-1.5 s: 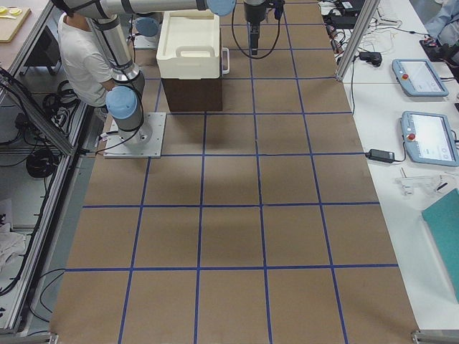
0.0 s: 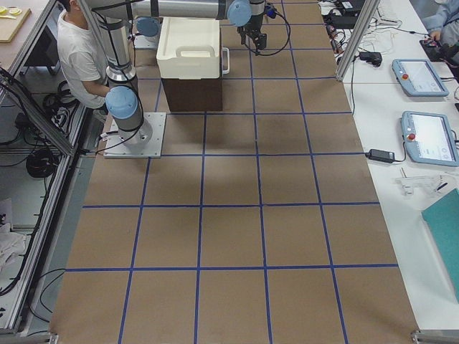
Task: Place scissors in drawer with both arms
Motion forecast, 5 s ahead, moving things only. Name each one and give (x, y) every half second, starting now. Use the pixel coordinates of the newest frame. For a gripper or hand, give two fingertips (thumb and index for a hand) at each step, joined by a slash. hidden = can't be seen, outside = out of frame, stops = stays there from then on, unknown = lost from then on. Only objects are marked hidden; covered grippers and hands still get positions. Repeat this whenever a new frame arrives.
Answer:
hand on the right: (437, 39)/(432, 40) (427, 30)/(421, 31) (416, 21)/(409, 21) (410, 16)/(404, 16) stops
robot's left gripper: outside outside outside/(249, 4) outside/(248, 2) outside outside outside (270, 2)/(256, 3) (270, 10)/(257, 10) (272, 13)/(259, 13) (270, 15)/(261, 15)
robot's right gripper: (244, 45)/(257, 55) (240, 47)/(255, 56) (238, 47)/(253, 55) (231, 48)/(249, 54) (229, 50)/(247, 55) (227, 55)/(244, 59) (226, 57)/(243, 61) (227, 58)/(244, 62) stops

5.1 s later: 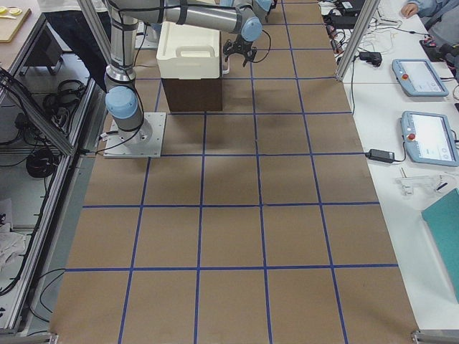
wooden drawer with white handle: (207, 64) (208, 64) (209, 64) (210, 64) (212, 64) (214, 63) (216, 63) (220, 63) (224, 64) (228, 64) (231, 64)
hand on the left: outside outside outside outside outside outside (66, 101)/(62, 107) (68, 160)/(64, 167) (70, 213)/(67, 221) outside outside
robot's left gripper: (270, 15)/(261, 15) (269, 12)/(265, 12) (270, 8)/(266, 8) (264, 0)/(259, 0) outside outside stops
robot's right gripper: (226, 61)/(242, 66) (227, 61)/(243, 66) (229, 62)/(245, 65) (229, 62)/(246, 66) (230, 63)/(247, 66) (233, 62)/(250, 65) (236, 62)/(253, 64) (239, 62)/(256, 64) (245, 60)/(262, 61) (249, 62)/(266, 63) (253, 63)/(270, 64)

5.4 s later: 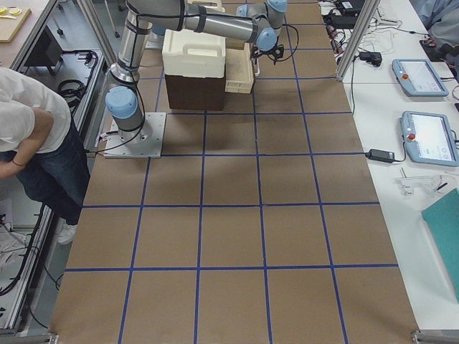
robot's left gripper: outside outside outside outside outside outside outside outside (263, 4)/(257, 4) (258, 18)/(253, 18) (250, 32)/(245, 32)
robot's right gripper: (256, 64)/(273, 64) (259, 63)/(276, 63) (262, 62)/(279, 62) (265, 63)/(283, 61) (268, 61)/(286, 59) (269, 61)/(287, 59) (270, 52)/(289, 50) (264, 47)/(284, 48) (256, 43)/(276, 48) (256, 44)/(273, 53) (257, 39)/(270, 52)

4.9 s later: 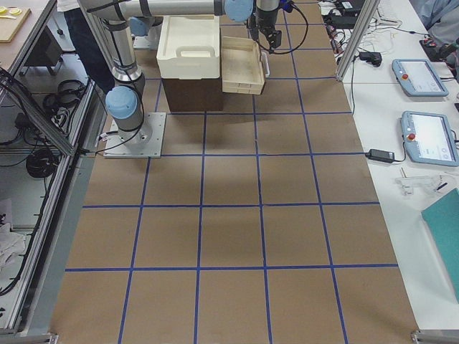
orange-handled scissors: hidden hidden (240, 49) (238, 54) (237, 57) (237, 60) stops
robot's left gripper: (253, 28)/(247, 29) (244, 42)/(239, 42) (242, 50)/(236, 50) (239, 55)/(234, 54) (241, 54)/(231, 53) (252, 36)/(239, 38) (262, 10)/(254, 16) outside/(259, 1) outside outside outside
robot's right gripper: (256, 40)/(270, 52) (258, 37)/(269, 51) (260, 39)/(269, 53) (261, 41)/(268, 56) (261, 47)/(266, 60) (260, 47)/(265, 61) (260, 47)/(265, 61) (260, 47)/(264, 60) (259, 42)/(261, 55) stops

